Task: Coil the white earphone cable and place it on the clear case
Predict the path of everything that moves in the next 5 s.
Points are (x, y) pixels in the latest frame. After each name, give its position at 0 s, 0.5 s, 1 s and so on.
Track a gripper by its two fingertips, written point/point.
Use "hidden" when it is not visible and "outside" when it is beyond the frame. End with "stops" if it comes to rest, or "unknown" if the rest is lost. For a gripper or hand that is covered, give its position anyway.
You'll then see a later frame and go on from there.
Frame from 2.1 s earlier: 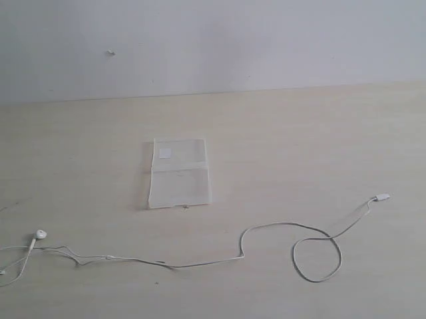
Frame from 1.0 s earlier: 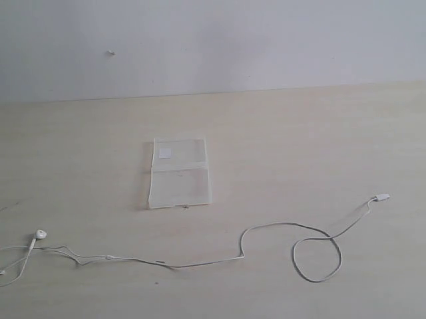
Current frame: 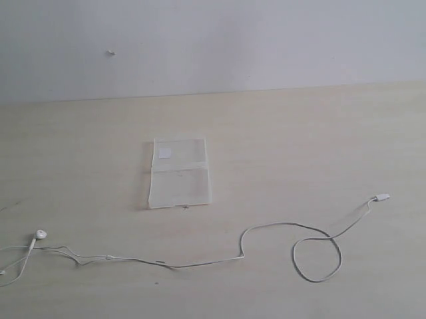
white earphone cable: (193, 256) (193, 256) (193, 256) (193, 256) (193, 256) (193, 256) (193, 256) (193, 256) (193, 256) (194, 248) (192, 219)
robot's right gripper: outside outside outside (301, 134)/(307, 130) (232, 249)/(237, 226) (213, 264)/(219, 232) (217, 272)/(221, 236) (222, 268)/(224, 232) (224, 279)/(225, 245) (221, 271)/(222, 257) (208, 177)/(208, 176)

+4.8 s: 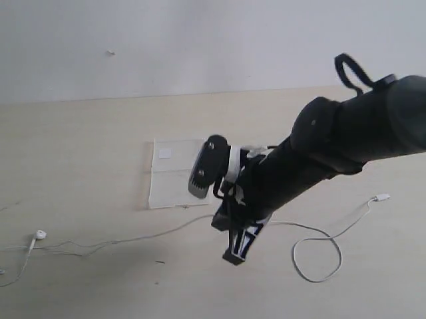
white earphone cable: (194, 236) (205, 191) (266, 146) (264, 144) (263, 143) (269, 136) (266, 131) (270, 125) (273, 117) (270, 118) (238, 130)
robot's right gripper: (217, 236)/(217, 236) (224, 94)/(225, 94) outside outside outside outside outside outside stops

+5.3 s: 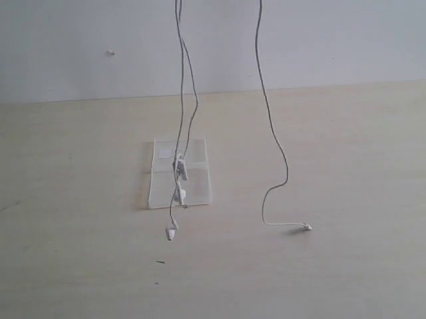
white earphone cable: (218, 136) (251, 116) (280, 117) (305, 120) (323, 124) (326, 123) (294, 120) (249, 132) (290, 131) (277, 135) (238, 136)

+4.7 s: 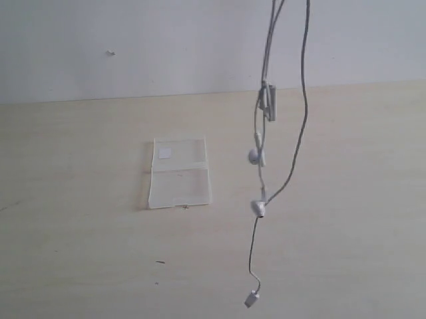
white earphone cable: (272, 136) (215, 136) (196, 144) (206, 155) (178, 160) (149, 169) (120, 182) (130, 176) (118, 177) (108, 174) (133, 172)

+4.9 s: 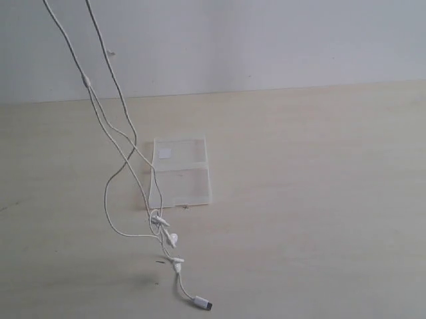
white earphone cable: (137, 173) (119, 171) (117, 168) (116, 166) (99, 163) (107, 160) (87, 169) (90, 166) (97, 171) (106, 193) (160, 163)
robot's right gripper: outside outside outside outside outside outside outside (26, 18)/(61, 8) (65, 34)/(66, 34) outside outside

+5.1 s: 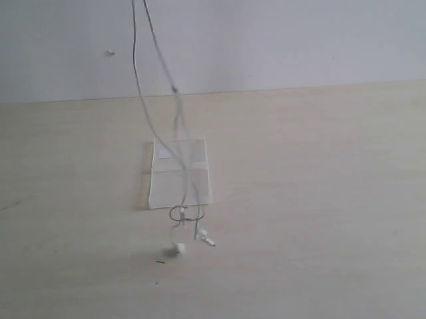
white earphone cable: (173, 153) (185, 146) (83, 166) (170, 152) (109, 167) (121, 168) (150, 157) (150, 159) (154, 167) (150, 171) (147, 175)
robot's left gripper: outside outside outside outside outside outside outside outside outside outside (52, 5)/(70, 53)

